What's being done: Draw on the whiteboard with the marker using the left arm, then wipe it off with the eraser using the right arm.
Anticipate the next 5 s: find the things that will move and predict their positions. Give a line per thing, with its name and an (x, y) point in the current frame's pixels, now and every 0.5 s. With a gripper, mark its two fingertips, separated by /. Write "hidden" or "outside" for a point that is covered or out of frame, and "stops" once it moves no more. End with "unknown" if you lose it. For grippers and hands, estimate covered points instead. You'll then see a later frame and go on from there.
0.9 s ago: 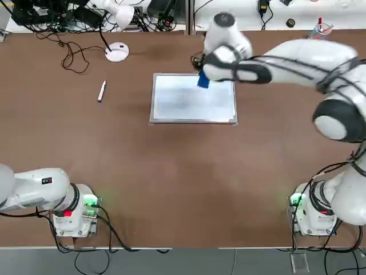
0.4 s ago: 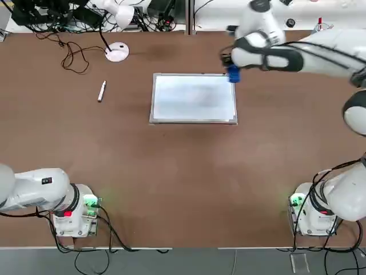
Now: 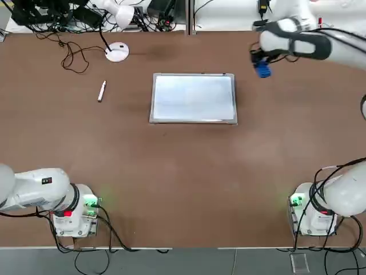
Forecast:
blue eraser: (262, 69) (288, 67) (305, 67) (304, 72) (304, 77) (305, 83) stops
right gripper: (255, 67)/(268, 64) (281, 66)/(293, 62) (298, 66)/(310, 61) (298, 72)/(310, 68) (298, 77)/(310, 74) (299, 83)/(311, 79) (296, 83)/(310, 80) (295, 83)/(312, 80) (293, 79)/(313, 77) (290, 67)/(311, 67) (297, 44)/(319, 44)

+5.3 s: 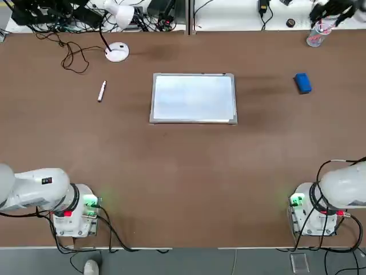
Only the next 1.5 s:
right gripper: (312, 27)/(336, 26) (333, 17)/(360, 15) (342, 13)/(365, 10) (340, 15)/(365, 11)

